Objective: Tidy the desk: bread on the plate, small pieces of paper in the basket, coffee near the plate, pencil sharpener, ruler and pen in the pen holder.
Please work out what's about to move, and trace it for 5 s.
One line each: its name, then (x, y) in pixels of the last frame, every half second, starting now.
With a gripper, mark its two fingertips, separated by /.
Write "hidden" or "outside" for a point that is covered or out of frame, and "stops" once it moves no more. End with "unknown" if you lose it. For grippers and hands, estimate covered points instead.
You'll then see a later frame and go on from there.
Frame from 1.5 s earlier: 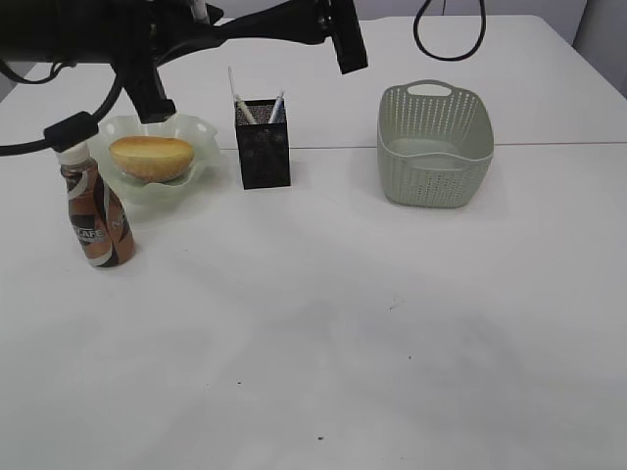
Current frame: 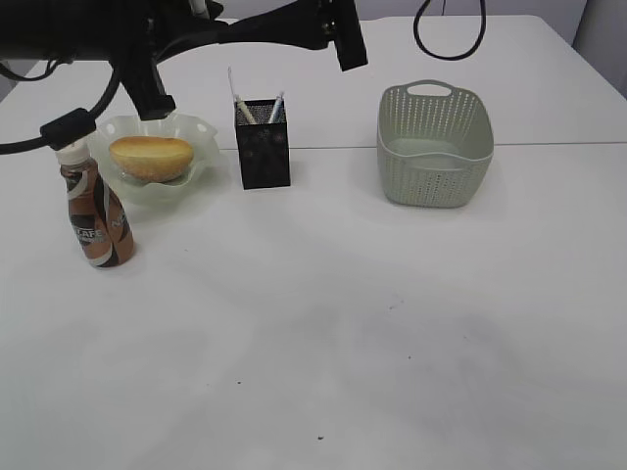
grey and white pen: (198, 4) hidden hidden hidden hidden hidden hidden hidden hidden (236, 27) (238, 37)
robot's left gripper: (215, 13)/(219, 21) (215, 12)/(218, 20) outside/(215, 7) outside/(212, 4) outside outside outside (249, 6)/(254, 7) (255, 36)/(259, 36) (259, 59)/(263, 60) (259, 67)/(263, 68)
robot's right gripper: outside/(213, 33) outside/(217, 41) outside/(228, 34) outside/(257, 30) (319, 17)/(357, 66) (375, 93)/(419, 108) (379, 94)/(423, 108) stops

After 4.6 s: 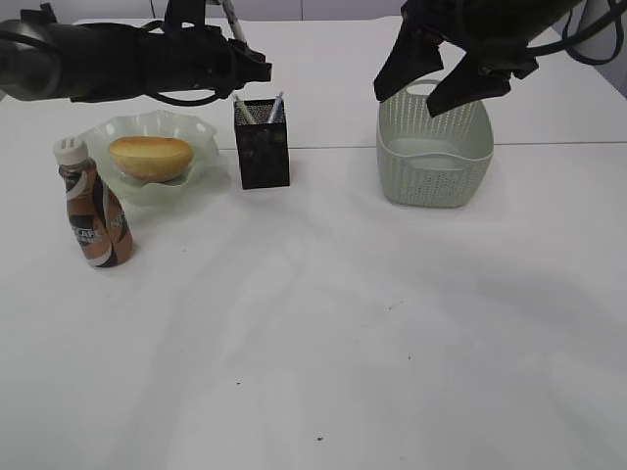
grey and white pen: (236, 27) (238, 38) (238, 41) (238, 45) (239, 52) (240, 56) (240, 59) (240, 62) (241, 65) (242, 68) (242, 70)
robot's left gripper: (259, 60)/(263, 61) (259, 69)/(264, 70) (260, 73)/(264, 74) (260, 77)/(264, 77) (260, 85)/(265, 86) (261, 92)/(266, 92) (263, 102)/(267, 102) (265, 101)/(269, 102) (265, 105)/(269, 105) (267, 112)/(272, 112) (267, 113)/(271, 114)
robot's right gripper: (380, 94)/(423, 107) (380, 93)/(423, 107) (380, 93)/(423, 107) (379, 90)/(423, 104) (379, 89)/(423, 103) (379, 89)/(423, 102) (379, 88)/(423, 102) (379, 85)/(423, 98) stops

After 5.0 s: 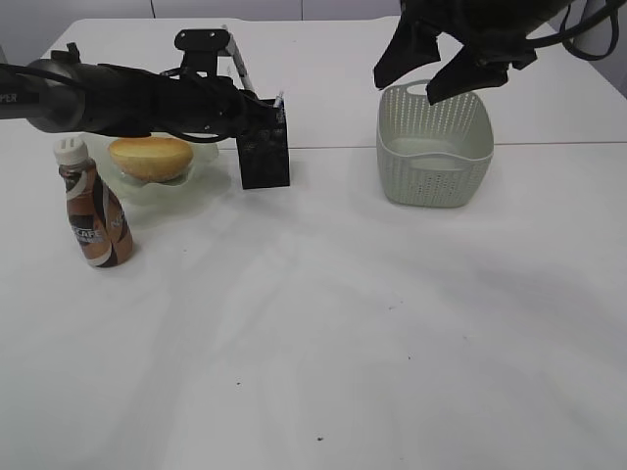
grey and white pen: (242, 70) (241, 70) (247, 72) (247, 72) (247, 72) hidden hidden (269, 129) stops
robot's left gripper: (267, 113)/(271, 114) (267, 113)/(271, 114) (272, 117)/(276, 117) (272, 117)/(276, 117) (271, 117)/(277, 117) (270, 117)/(279, 118) (270, 107)/(281, 108) (268, 88)/(282, 90) (272, 81)/(285, 88) (256, 85)/(268, 92) (209, 104)/(226, 105)
robot's right gripper: (379, 81)/(423, 95) (379, 81)/(422, 94) (379, 81)/(422, 94) (379, 81)/(422, 94) (379, 80)/(422, 93) (379, 79)/(422, 93) (379, 79)/(422, 93) (378, 79)/(422, 92) (378, 79)/(421, 93) (379, 86)/(422, 100) (399, 118)/(443, 125)

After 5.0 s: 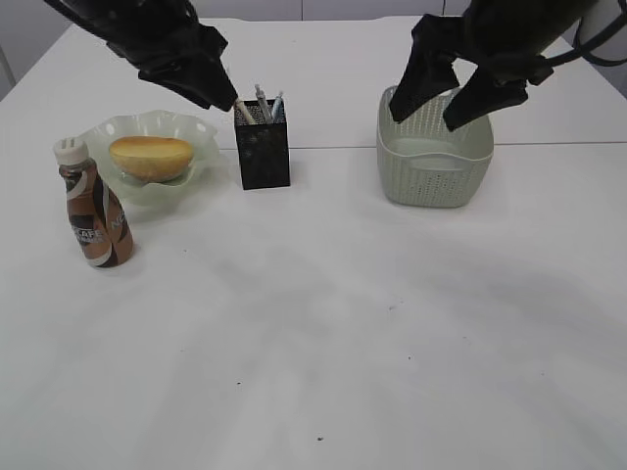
robot's left gripper: (215, 102)/(231, 103) (125, 103)/(172, 103) (70, 32)/(122, 33) outside/(8, 29) outside outside stops
robot's right gripper: (397, 115)/(441, 123) (447, 139)/(499, 141) (479, 102)/(534, 100) (526, 23)/(590, 23) outside outside outside outside stops

